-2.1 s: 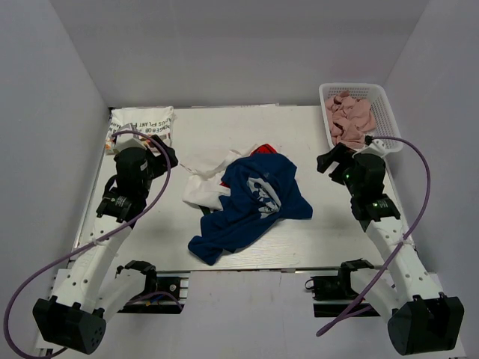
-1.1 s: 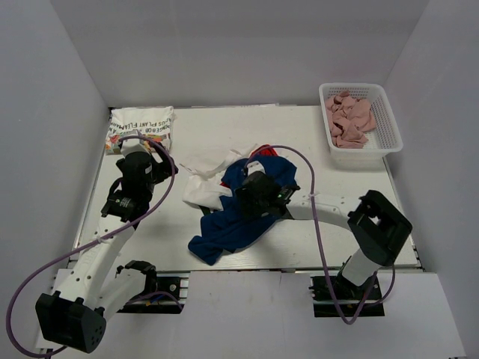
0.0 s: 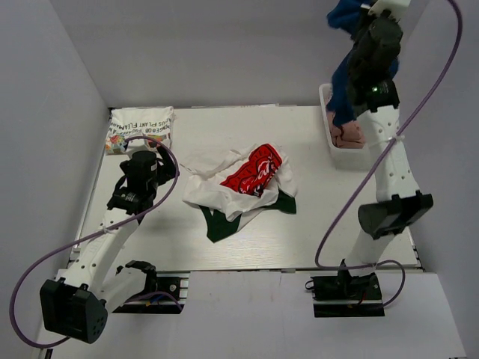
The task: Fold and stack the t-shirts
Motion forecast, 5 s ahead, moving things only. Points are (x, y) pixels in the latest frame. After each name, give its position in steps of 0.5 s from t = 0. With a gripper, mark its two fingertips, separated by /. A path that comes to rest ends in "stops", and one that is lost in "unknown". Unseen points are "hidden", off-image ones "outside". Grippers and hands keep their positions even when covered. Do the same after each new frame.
blue t-shirt with white print: (358, 58) (367, 75) (358, 113) stops
white t-shirt with red print: (240, 179) (240, 179) (240, 179) (240, 179) (247, 173) (307, 97) (360, 95) (358, 121) stops
robot's left gripper: (148, 173)/(172, 163) (147, 174)/(171, 164) (148, 175)/(172, 165) (148, 175)/(172, 166) (147, 175)/(171, 166) (147, 175)/(171, 166) (153, 180)/(177, 172) (175, 187)/(197, 182) (177, 174)/(196, 166) (190, 165)/(190, 165) (194, 170)/(194, 170)
robot's right gripper: (376, 12)/(379, 13) (354, 87)/(370, 91) (309, 96)/(335, 94) (248, 176)/(268, 168) (264, 147)/(264, 147) (347, 29)/(347, 29) (369, 87)/(369, 87) (335, 95)/(359, 101) (266, 169)/(287, 167) (249, 193)/(267, 192) (249, 194)/(252, 194)

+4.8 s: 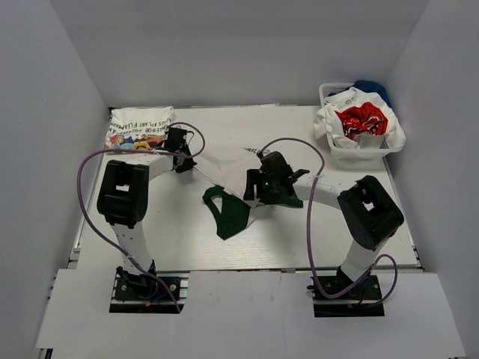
white t-shirt with green sleeves: (245, 185) (244, 184) (246, 185) (246, 188) (248, 188) (230, 157) (228, 134) (228, 177) (245, 192) (254, 196) (258, 195)
robot's left gripper: (191, 167)/(191, 167) (195, 159)/(195, 159) (188, 150)/(208, 146) (204, 173)/(223, 170) (217, 171)/(217, 171) (202, 103)/(202, 103) (123, 74)/(123, 74) (144, 59)/(144, 59) (196, 157)/(211, 154) (191, 167)/(213, 162) (190, 189)/(211, 182)
robot's right gripper: (244, 198)/(259, 197) (253, 180)/(253, 180) (258, 142)/(258, 142) (257, 157)/(257, 157) (262, 158)/(262, 158) (276, 116)/(276, 116) (353, 81)/(353, 81) (321, 53)/(321, 53) (276, 146)/(297, 146) (270, 152)/(291, 152) (272, 191)/(293, 194)

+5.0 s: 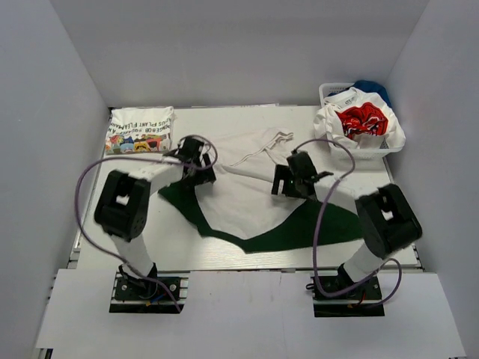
white t-shirt with green sleeves: (258, 194) (252, 200) (251, 200) (252, 196) (245, 189) (234, 180) (234, 179) (234, 179) (248, 183) (254, 185) (254, 184)
robot's left gripper: (190, 189)/(211, 182) (222, 133)/(240, 129) (193, 161)/(215, 156) (194, 180)/(215, 176) (183, 164)/(203, 158) (169, 147)/(188, 141) (169, 146)/(189, 140) (184, 209)/(206, 201) (187, 207)/(207, 197) (183, 204)/(204, 195) (191, 170)/(212, 163)
robot's right gripper: (272, 192)/(293, 195) (223, 258)/(238, 242) (247, 192)/(270, 188) (261, 172)/(272, 171) (282, 168)/(282, 168) (334, 152)/(334, 152) (323, 149)/(347, 154) (280, 220)/(292, 220) (321, 228)/(321, 228) (320, 211)/(341, 222) (315, 213)/(333, 219)

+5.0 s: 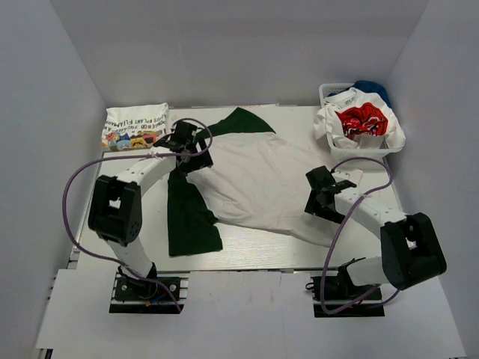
white t-shirt with green sleeves: (254, 185) (254, 182) (242, 182) (239, 185) (239, 190) (236, 191) (236, 181) (236, 174) stops
robot's left gripper: (188, 174)/(209, 166) (202, 154)/(222, 149) (179, 156)/(197, 146) (172, 158)/(190, 148) (171, 160)/(189, 151) (167, 167)/(187, 158) (170, 162)/(188, 152) (165, 171)/(185, 161) (161, 246)/(181, 230) (176, 256)/(178, 255) (180, 252)/(180, 252)
robot's right gripper: (314, 213)/(335, 220) (318, 210)/(318, 211) (300, 217)/(300, 217) (293, 244)/(293, 244) (284, 232)/(305, 233) (291, 198)/(313, 204) (291, 153)/(311, 158) (286, 155)/(307, 157) (286, 172)/(307, 178) (294, 176)/(313, 185) (308, 208)/(328, 220)

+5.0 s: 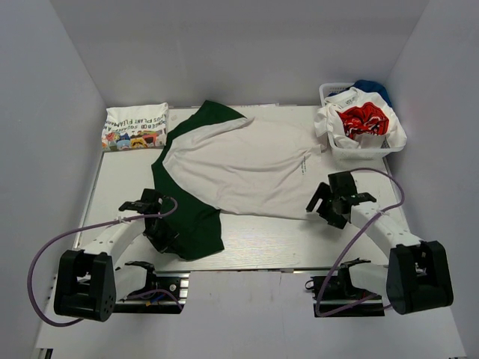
white t-shirt with green sleeves: (236, 174) (237, 176) (242, 185) (242, 176) (243, 165) (244, 161) (244, 160) (244, 163) (240, 198) (239, 203) (239, 203)
robot's left gripper: (180, 252)/(180, 252) (182, 255)/(182, 255) (185, 252)/(185, 252) (198, 185)/(198, 185) (203, 141)/(203, 141) (198, 125)/(198, 125) (184, 136)/(202, 128) (180, 171)/(198, 161) (168, 217)/(186, 203) (165, 209)/(183, 194) (171, 223)/(188, 209)
robot's right gripper: (309, 210)/(328, 221) (318, 219)/(318, 219) (325, 235)/(325, 235) (318, 205)/(318, 205) (319, 179)/(319, 179) (325, 177)/(325, 177) (313, 167)/(331, 180) (296, 185)/(316, 194) (292, 221)/(313, 230) (226, 180)/(245, 176) (197, 183)/(211, 178)

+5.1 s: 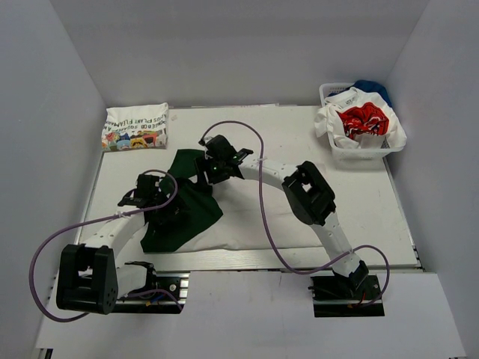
white t-shirt with green sleeves: (239, 203) (239, 203) (239, 203) (239, 203) (239, 203) (239, 203) (239, 204) (242, 213) (242, 215) (242, 214) (240, 210)
robot's left gripper: (171, 223)/(188, 208) (170, 223)/(188, 208) (170, 223)/(187, 208) (166, 213)/(184, 197) (168, 149)/(188, 140) (179, 156)/(189, 155) (182, 162)/(182, 162) (192, 221)/(192, 221) (191, 223)/(191, 223) (190, 221)/(190, 221) (179, 222)/(199, 212)
robot's right gripper: (198, 185)/(212, 181) (206, 187)/(206, 187) (212, 174)/(212, 174) (218, 169)/(239, 166) (273, 151)/(295, 151) (284, 158)/(307, 158) (282, 160)/(303, 160) (247, 172)/(266, 166) (195, 185)/(209, 171) (201, 179)/(203, 177) (206, 148)/(206, 148)

